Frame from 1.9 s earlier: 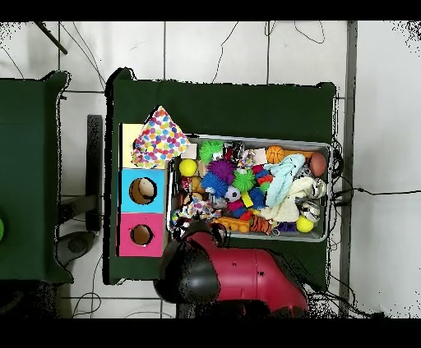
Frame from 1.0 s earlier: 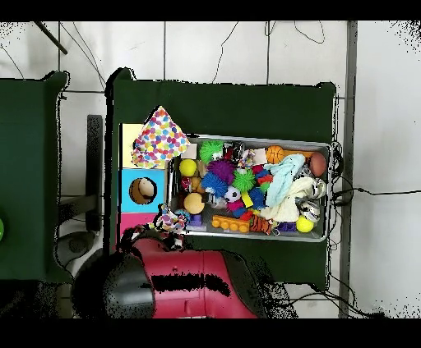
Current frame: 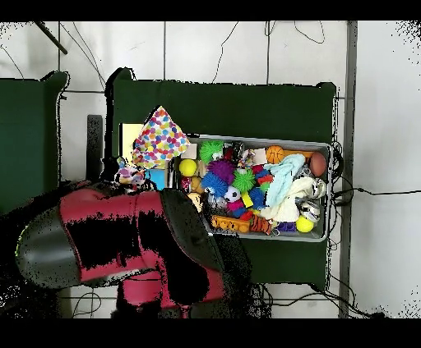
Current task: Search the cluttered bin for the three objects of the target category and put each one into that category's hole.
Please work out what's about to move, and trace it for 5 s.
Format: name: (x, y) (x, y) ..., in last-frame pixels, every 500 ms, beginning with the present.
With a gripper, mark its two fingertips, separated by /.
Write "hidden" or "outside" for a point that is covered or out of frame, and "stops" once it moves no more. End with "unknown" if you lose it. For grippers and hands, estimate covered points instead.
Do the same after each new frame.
crumpled polka-dot cloth: (132, 176) (134, 167) (141, 165) (144, 163) (145, 160) (142, 146) (136, 127) (132, 122) (137, 127) (146, 133) (153, 140)
gripper: (123, 183)/(123, 183) (123, 174)/(123, 174) (135, 167)/(135, 167) (139, 165)/(139, 165) (142, 162)/(142, 162) (136, 145)/(136, 145) (129, 127)/(129, 127) (127, 124)/(127, 124) (133, 124)/(133, 124) (145, 132)/(145, 132) (155, 145)/(155, 145)

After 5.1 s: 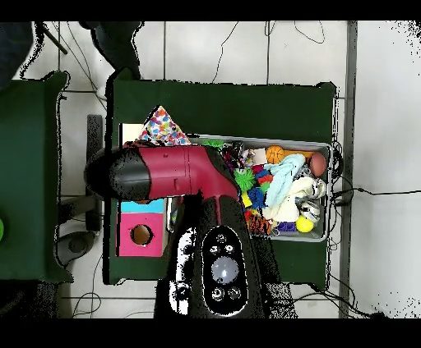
crumpled polka-dot cloth: (154, 141) (157, 147) (154, 150) (149, 151) (145, 150) (144, 148) (146, 148) (147, 148) (146, 149) stops
gripper: (156, 147)/(156, 147) (161, 155)/(161, 155) (159, 163)/(159, 163) (149, 166)/(149, 166) (139, 161)/(139, 161) (134, 153)/(134, 153) (143, 153)/(143, 153) (149, 156)/(149, 156) (147, 158)/(147, 158) (143, 158)/(143, 158) (141, 157)/(141, 157)

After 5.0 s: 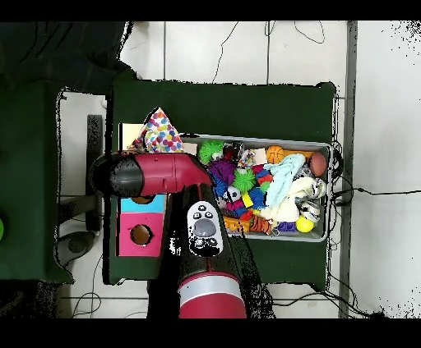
green bowl: (1, 230) (1, 230) (1, 222) (1, 206) stops
gripper: (141, 157)/(141, 157) (141, 157)/(141, 157) (139, 154)/(139, 154) (139, 153)/(139, 153) (139, 153)/(139, 153) (144, 148)/(144, 148) (144, 146)/(144, 146) (145, 147)/(145, 147) (145, 146)/(145, 146) (142, 142)/(152, 143) (144, 143)/(150, 144)

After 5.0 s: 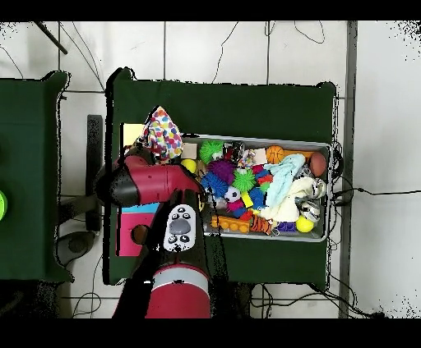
crumpled polka-dot cloth: (141, 150) (141, 150) (142, 150) (142, 152) (139, 154) (133, 157) (124, 160) (121, 162) (123, 162) (126, 160) (128, 159)
gripper: (145, 144)/(150, 144) (148, 145)/(148, 145) (148, 149)/(148, 149) (138, 156)/(138, 156) (130, 158)/(130, 158) (122, 163)/(122, 163) (102, 180)/(104, 180) (97, 179)/(113, 180) (103, 173)/(119, 174) (113, 166)/(123, 167) (121, 164)/(121, 164)

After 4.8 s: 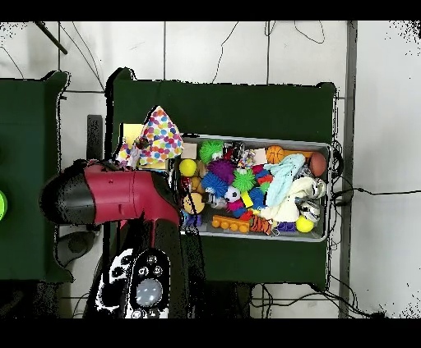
blue bowl: hidden hidden hidden hidden (7, 92) (3, 122) stops
gripper: (120, 165)/(120, 165) (122, 162)/(122, 162) (130, 158)/(130, 158) (135, 158)/(135, 158) (133, 157)/(133, 157) (118, 159)/(118, 159) (107, 156)/(107, 156) (111, 156)/(111, 156) (114, 160)/(114, 160) (117, 158)/(117, 158) (127, 154)/(127, 154)

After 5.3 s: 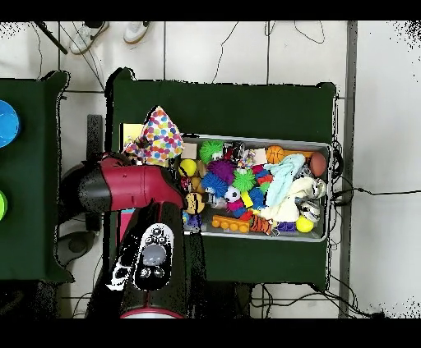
triangular polka-dot cloth: (161, 137) (161, 137) (161, 136) (160, 136) (160, 136) (162, 135) (162, 134) (161, 132) (159, 130) (157, 129) (155, 128)
gripper: (131, 155)/(131, 155) (133, 155)/(133, 155) (133, 151)/(133, 151) (133, 148)/(133, 148) (134, 147)/(134, 147) (146, 148)/(146, 148) (162, 149)/(162, 149) (162, 146)/(162, 146) (161, 143)/(161, 143) (160, 142)/(160, 142) (158, 140)/(158, 140)

